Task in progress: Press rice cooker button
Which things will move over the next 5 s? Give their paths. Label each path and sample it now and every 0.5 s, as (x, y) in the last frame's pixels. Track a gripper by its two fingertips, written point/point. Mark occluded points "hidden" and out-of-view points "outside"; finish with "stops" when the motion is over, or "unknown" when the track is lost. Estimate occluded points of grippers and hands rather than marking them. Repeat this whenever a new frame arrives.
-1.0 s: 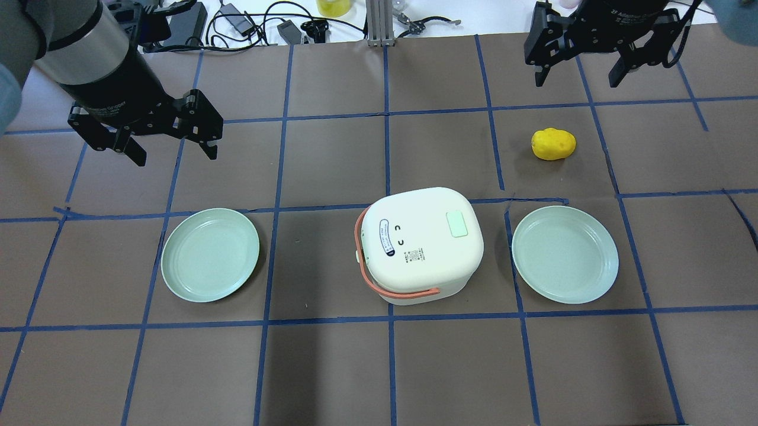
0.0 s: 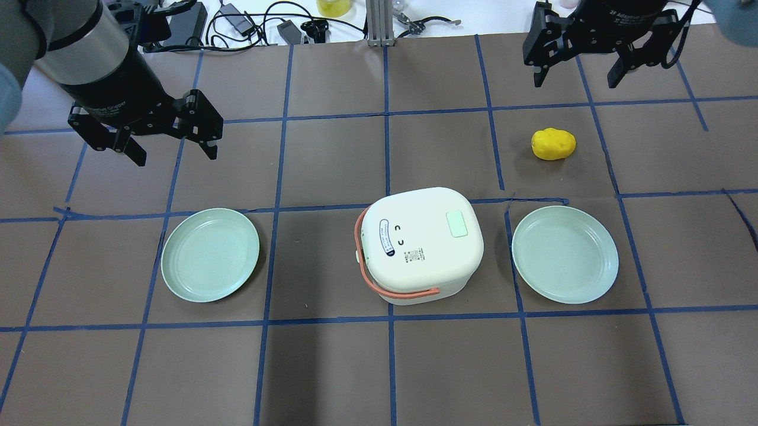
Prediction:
robot's right gripper: (540, 81)/(608, 82) (539, 82)/(607, 83) (538, 83)/(605, 85) (523, 121)/(553, 122) (485, 192)/(488, 192) (462, 213)/(464, 213) (460, 218)/(462, 218) (458, 221)/(463, 221) (455, 221)/(466, 220) (460, 222)/(460, 222) (457, 223)/(458, 223)

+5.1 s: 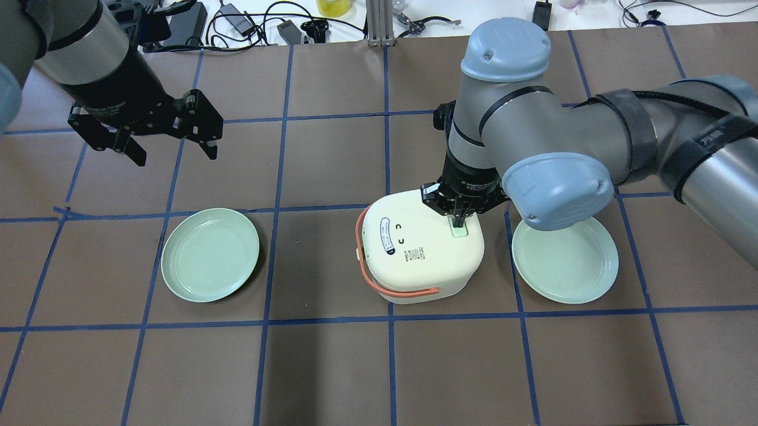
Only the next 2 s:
robot's right gripper: (457, 222)/(458, 222) (451, 184)/(487, 184) (510, 108)/(575, 111) (540, 88)/(607, 90) (550, 89)/(618, 89)

